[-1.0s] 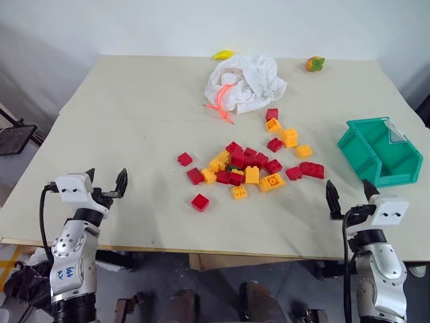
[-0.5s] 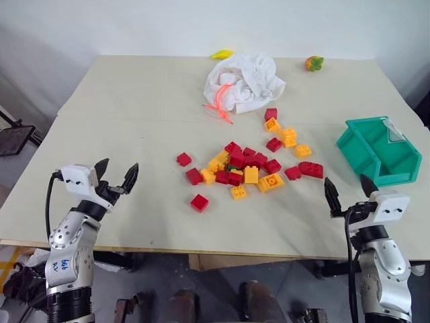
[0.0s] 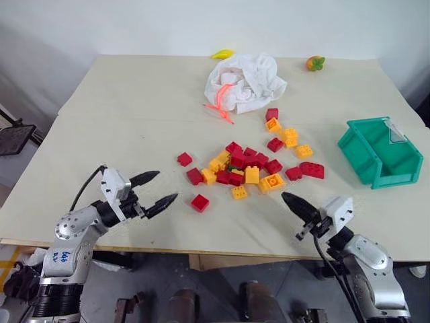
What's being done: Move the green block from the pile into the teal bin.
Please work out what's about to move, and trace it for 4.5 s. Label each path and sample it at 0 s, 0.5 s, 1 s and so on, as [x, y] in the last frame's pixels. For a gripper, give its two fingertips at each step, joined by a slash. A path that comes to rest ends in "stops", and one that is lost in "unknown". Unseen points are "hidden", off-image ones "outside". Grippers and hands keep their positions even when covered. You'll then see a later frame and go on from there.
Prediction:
green block: [233, 166] [233, 166] [233, 166] [233, 163] [229, 161] [235, 161] [233, 161] [232, 161] [232, 159] [347, 116]
small red block: [233, 149] [233, 149] [233, 149] [232, 145] [228, 137] [235, 137] [233, 137] [232, 137] [232, 137] [236, 137]
tall red block: [237, 158] [237, 158] [237, 158] [243, 146] [239, 131] [246, 132] [244, 131] [243, 131] [243, 131] [247, 132]
square red block: [251, 163] [251, 163] [251, 163] [249, 164] [243, 166] [253, 175] [251, 176] [251, 176] [251, 176] [255, 176]
square yellow block: [251, 175] [251, 175] [251, 175] [253, 178] [250, 178] [265, 191] [264, 193] [263, 192] [263, 192] [268, 193]
long yellow block: [271, 182] [271, 182] [271, 182] [270, 184] [266, 184] [281, 193] [282, 194] [281, 194] [281, 194] [285, 194]
left gripper: [160, 172]/[177, 194] [155, 177]/[168, 204] [150, 182]/[159, 213] [142, 172]/[159, 194] [148, 168]/[165, 191] [148, 170]/[165, 193] [155, 172]/[171, 198] [159, 174]/[175, 200] [163, 172]/[177, 199] [196, 155]/[209, 187]
right gripper: [282, 194]/[284, 192] [267, 191]/[269, 190] [252, 189]/[255, 187] [224, 153]/[226, 151] [237, 157]/[239, 155] [293, 178]/[296, 176] [267, 174]/[275, 156] [227, 169]/[239, 149] [225, 166]/[236, 151] [334, 122]/[357, 112]

